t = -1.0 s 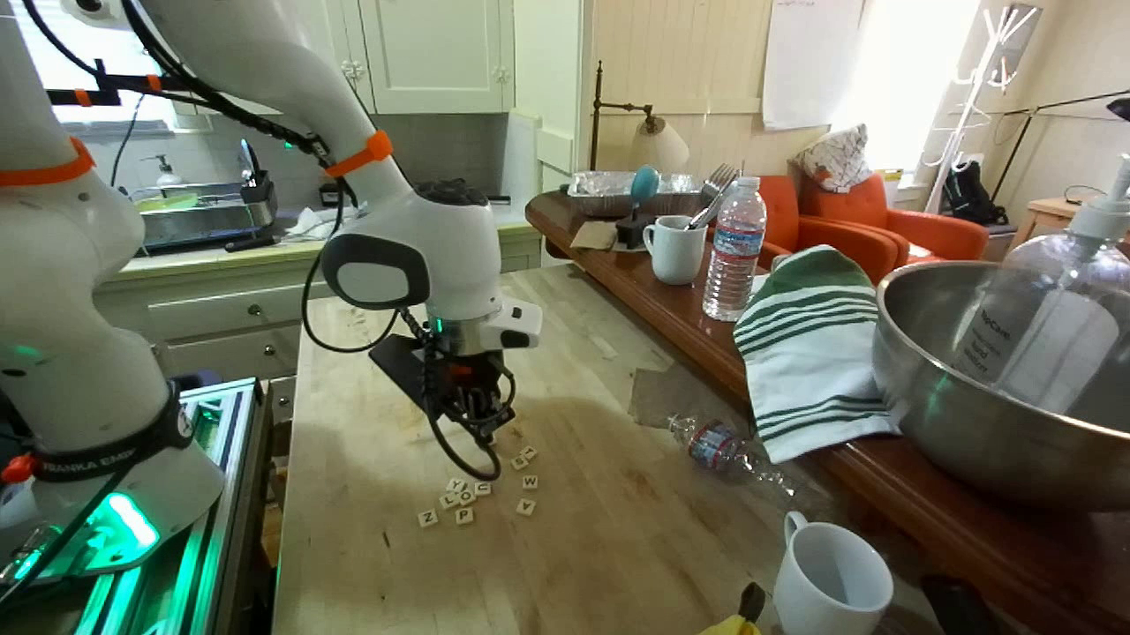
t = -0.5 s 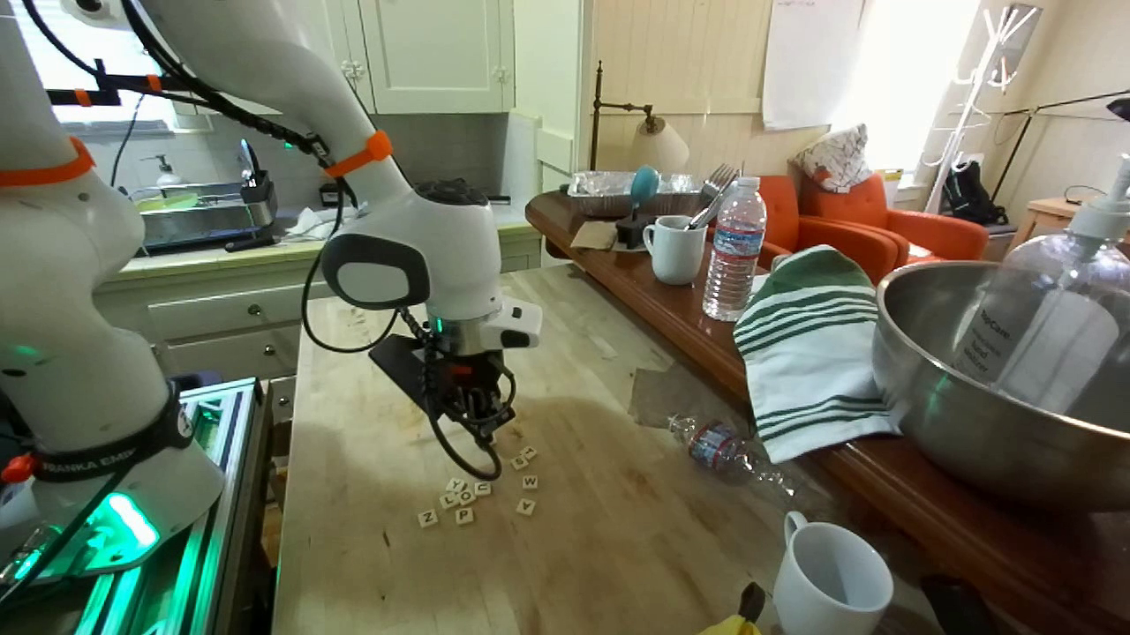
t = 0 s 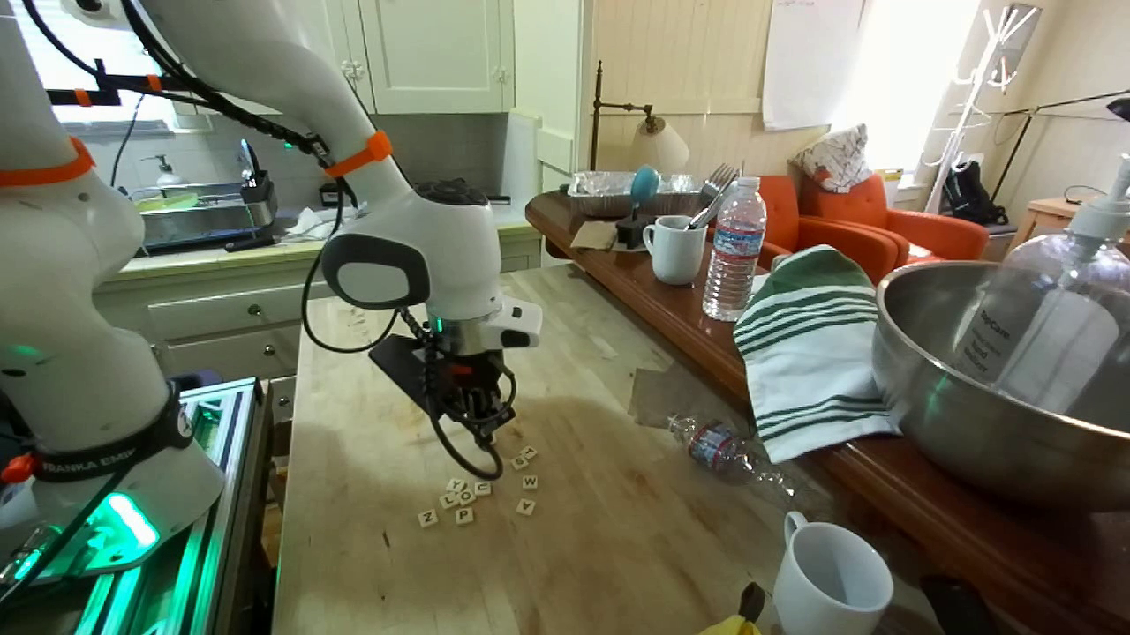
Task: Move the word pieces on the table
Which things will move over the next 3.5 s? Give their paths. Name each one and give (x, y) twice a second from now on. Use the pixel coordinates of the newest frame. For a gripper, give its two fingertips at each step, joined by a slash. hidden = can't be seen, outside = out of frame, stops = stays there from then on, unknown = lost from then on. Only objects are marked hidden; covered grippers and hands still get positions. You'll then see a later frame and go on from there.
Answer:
gripper: (484, 442)/(484, 442) (484, 442)/(484, 441) (484, 440)/(483, 440) (484, 440)/(484, 440) (490, 431)/(490, 430) (481, 418)/(474, 411) (486, 407)/(466, 380) (483, 399)/(462, 364)

